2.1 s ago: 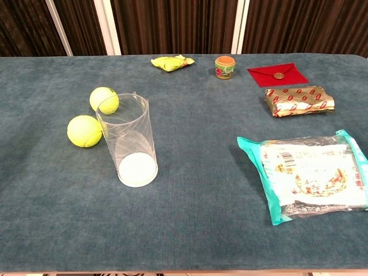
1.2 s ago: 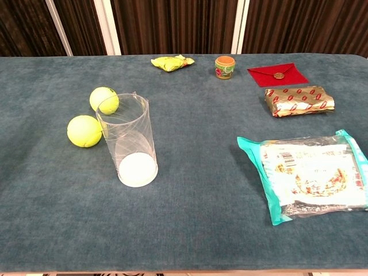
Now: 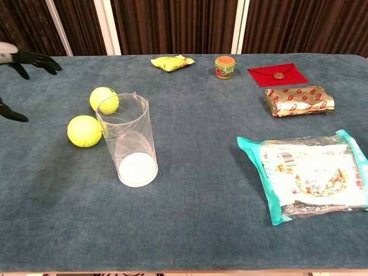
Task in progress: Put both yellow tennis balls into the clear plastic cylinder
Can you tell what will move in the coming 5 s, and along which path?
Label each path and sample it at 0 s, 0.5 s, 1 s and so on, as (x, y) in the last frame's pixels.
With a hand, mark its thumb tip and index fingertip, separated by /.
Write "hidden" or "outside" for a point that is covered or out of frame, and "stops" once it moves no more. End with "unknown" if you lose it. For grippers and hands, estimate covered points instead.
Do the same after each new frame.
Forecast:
yellow tennis ball: (85, 131) (85, 131) (84, 131) (80, 134) (70, 134) (68, 112) (72, 37) (119, 53) (129, 70) (125, 97) (126, 139)
left robot hand: (28, 120)/(62, 70) (69, 139)/(103, 94) (79, 151)/(111, 112) (80, 150)/(107, 117) (73, 152)/(94, 128) (74, 130)/(88, 110) (83, 59)/(97, 38) (127, 76)/(145, 53) (136, 94)/(158, 68) (125, 106)/(155, 75) (108, 109)/(151, 67)

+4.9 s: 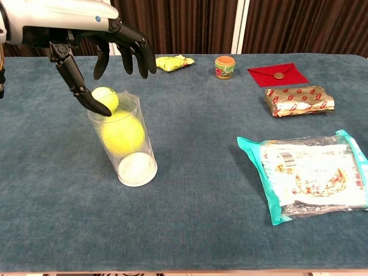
yellow tennis ball: (122, 134) (139, 158) stops
yellow tennis ball: (104, 101) (104, 101) (104, 101) (104, 101) (104, 101) (104, 101) (103, 102) (103, 93) (105, 63) (107, 19) (117, 52)
left robot hand: (111, 114)/(154, 73) (97, 87)/(139, 41) (66, 68)/(94, 25) (83, 92)/(103, 56) (98, 109)/(117, 79) (101, 115)/(123, 90) (100, 117)/(119, 94) (104, 108)/(118, 88) (110, 80)/(122, 60) (113, 40)/(130, 16) (119, 76)/(147, 51)

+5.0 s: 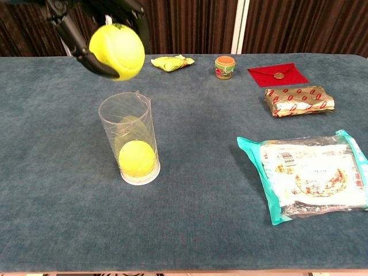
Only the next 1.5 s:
yellow tennis ball: (117, 52) (120, 82) (131, 134) (132, 133)
left robot hand: (119, 76)/(147, 51) (120, 106)/(149, 83) (110, 105)/(157, 66) outside

